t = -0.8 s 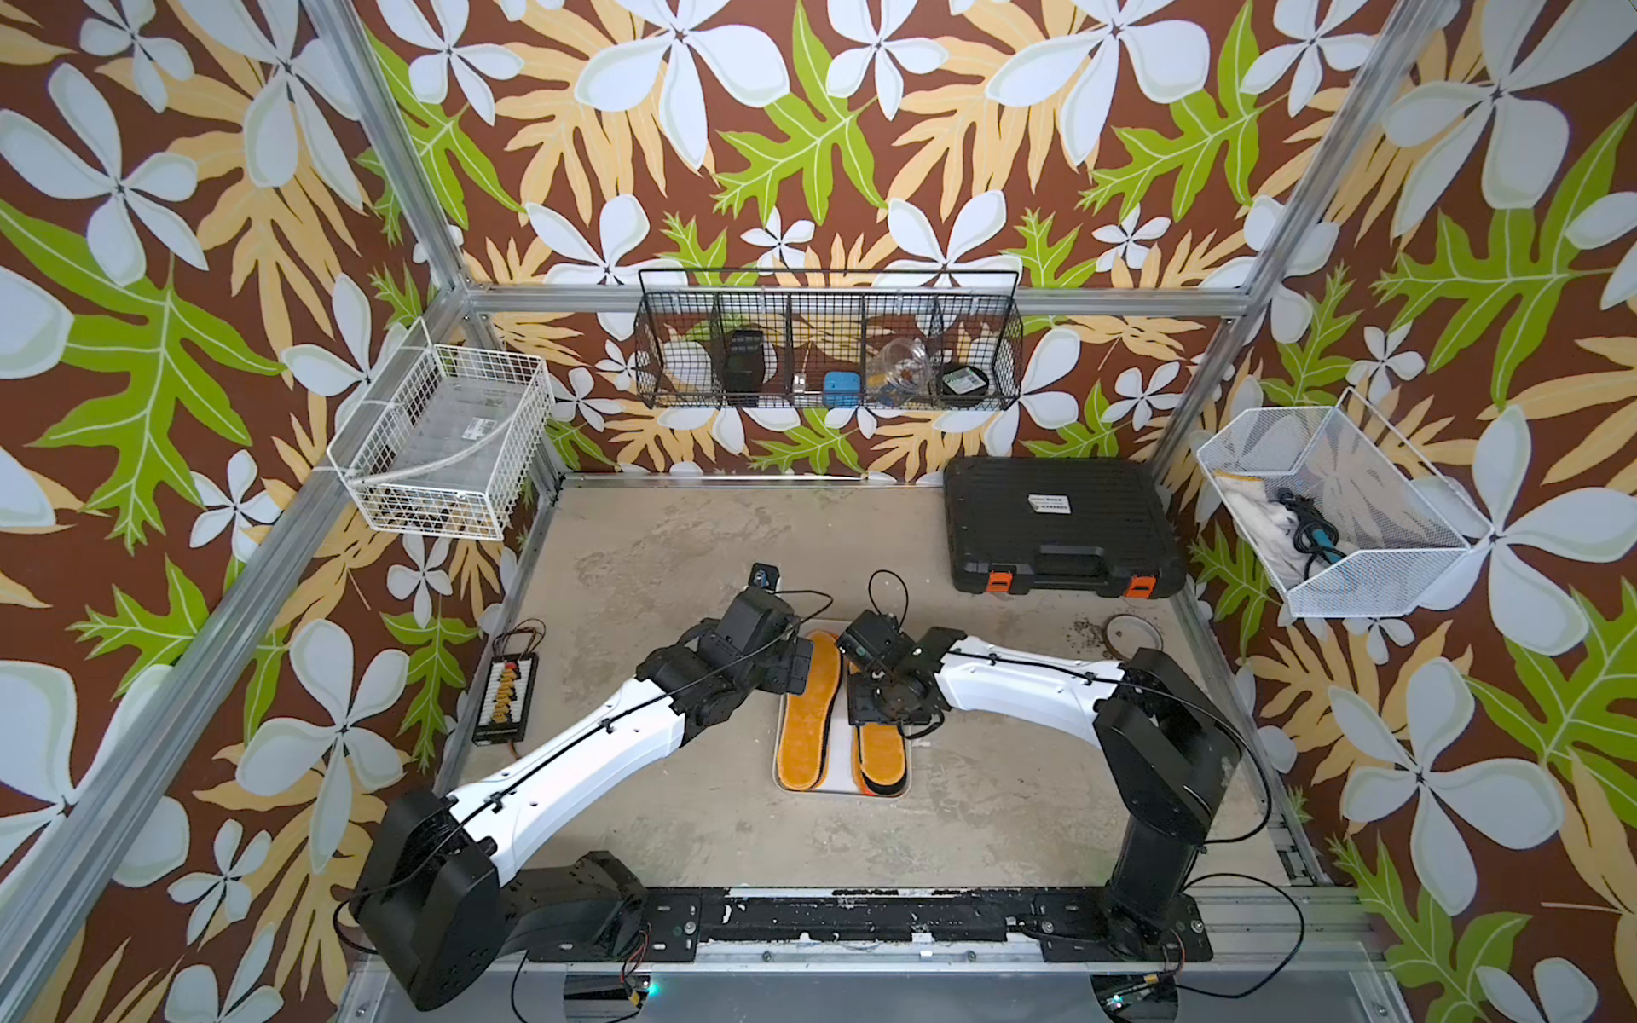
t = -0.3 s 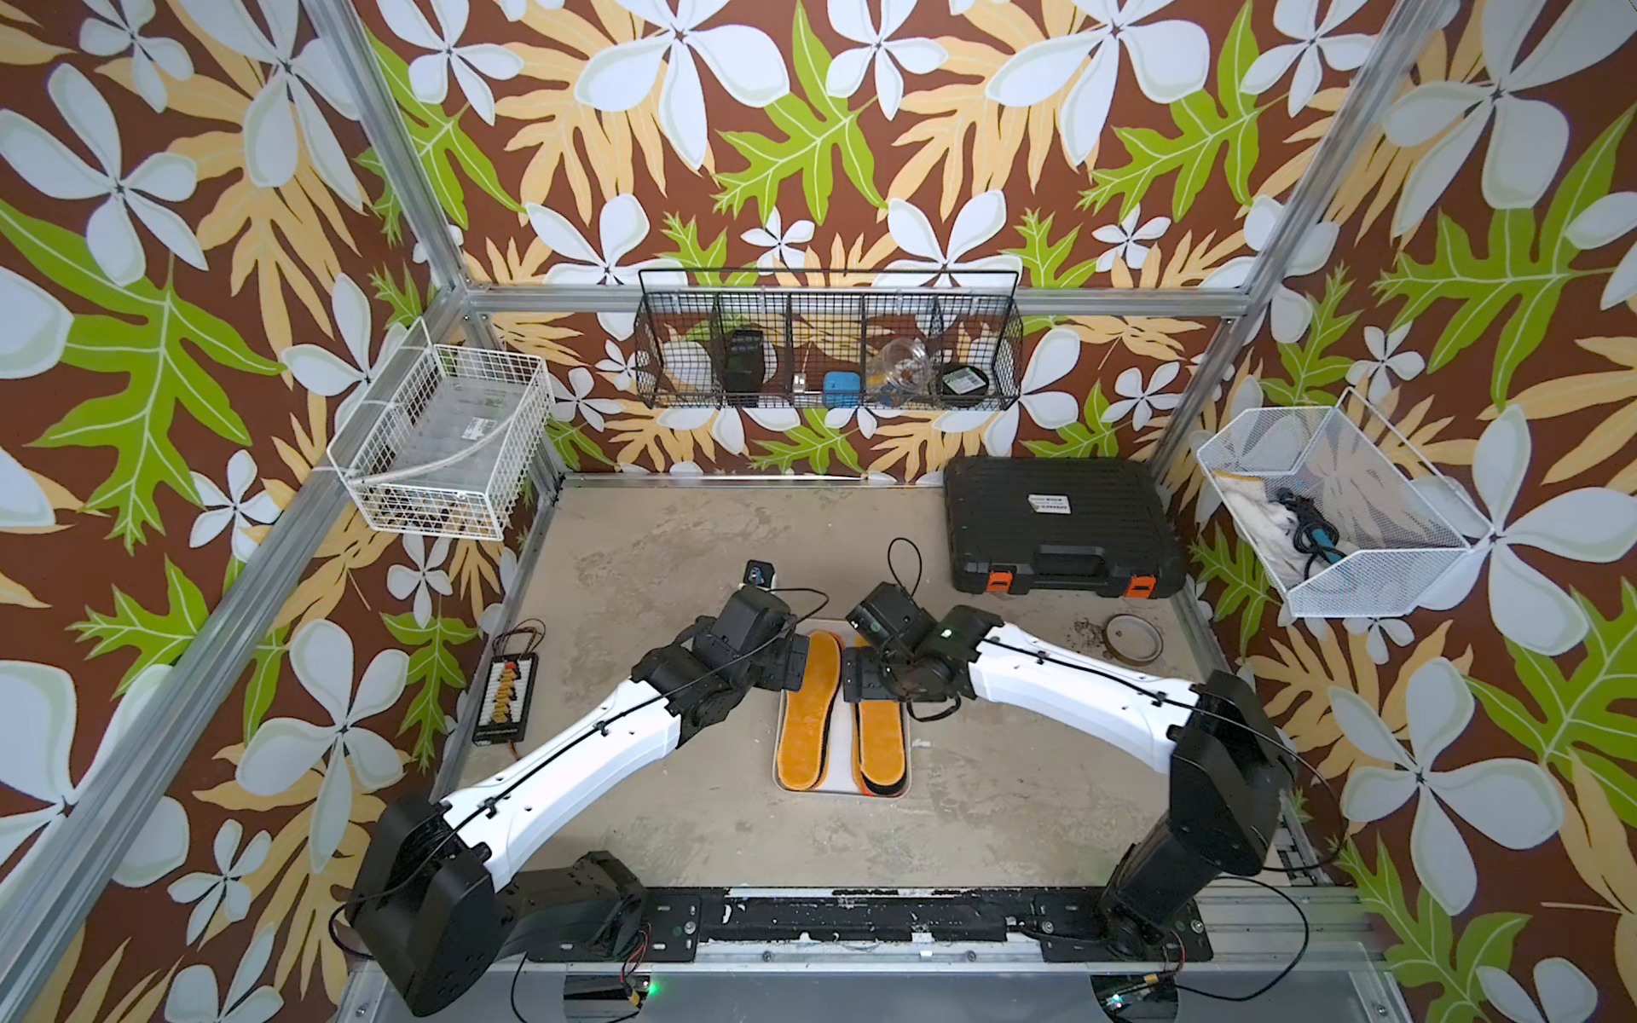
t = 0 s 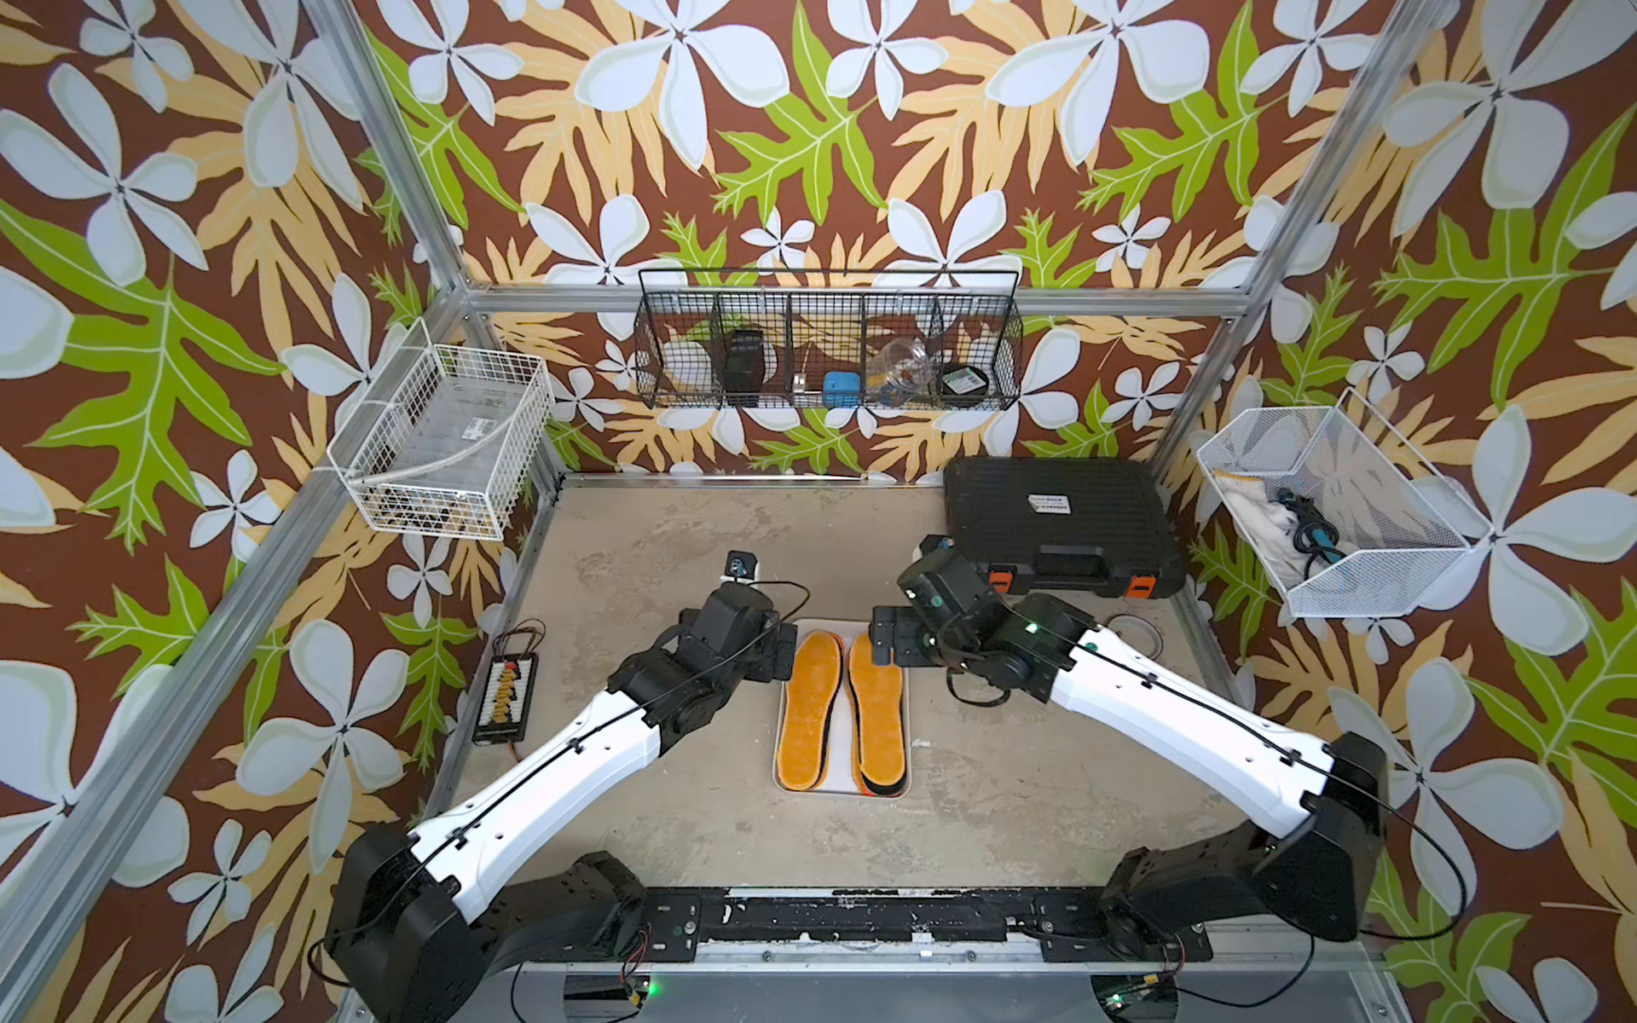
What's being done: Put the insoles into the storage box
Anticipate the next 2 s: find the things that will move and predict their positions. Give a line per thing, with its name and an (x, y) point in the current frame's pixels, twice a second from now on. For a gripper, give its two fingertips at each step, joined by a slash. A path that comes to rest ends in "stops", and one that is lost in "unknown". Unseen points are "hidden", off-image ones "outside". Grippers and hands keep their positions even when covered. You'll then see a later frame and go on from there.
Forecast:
robot's left gripper: (716, 621)/(785, 631) (639, 616)/(713, 603) (567, 655)/(636, 635) (585, 653)/(650, 637) (603, 622)/(666, 611)
robot's right gripper: (871, 631)/(938, 632) (1005, 620)/(1080, 617) (1074, 651)/(1147, 669) (1076, 641)/(1146, 657) (1053, 619)/(1120, 627)

